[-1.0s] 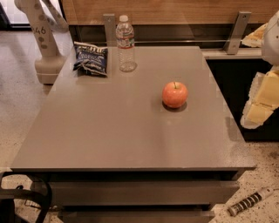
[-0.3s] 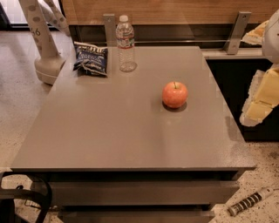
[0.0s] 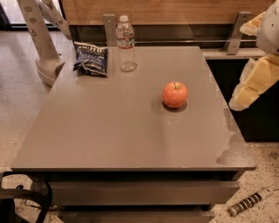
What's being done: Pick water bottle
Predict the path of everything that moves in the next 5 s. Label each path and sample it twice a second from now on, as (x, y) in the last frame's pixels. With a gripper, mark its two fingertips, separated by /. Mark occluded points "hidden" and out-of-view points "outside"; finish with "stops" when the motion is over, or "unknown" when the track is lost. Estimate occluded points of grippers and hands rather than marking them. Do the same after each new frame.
robot gripper with yellow fingers: (232, 107)/(241, 30) (212, 84)/(238, 18) (186, 65)/(221, 15) (174, 57)/(210, 13) (162, 48)/(198, 11) (149, 43)/(184, 11) (136, 44)/(168, 17) (124, 46)/(154, 22) (115, 46)/(144, 25) (111, 45)/(128, 32) (112, 42)/(119, 36)

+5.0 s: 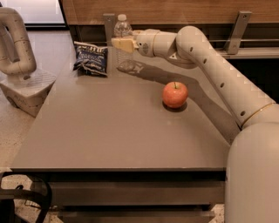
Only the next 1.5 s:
clear plastic water bottle: (124, 44) (122, 44) (122, 39) (122, 33)
robot gripper with yellow fingers: (112, 42)/(119, 36) (111, 42)/(117, 37) (111, 37)/(117, 31) (111, 31)/(117, 26)

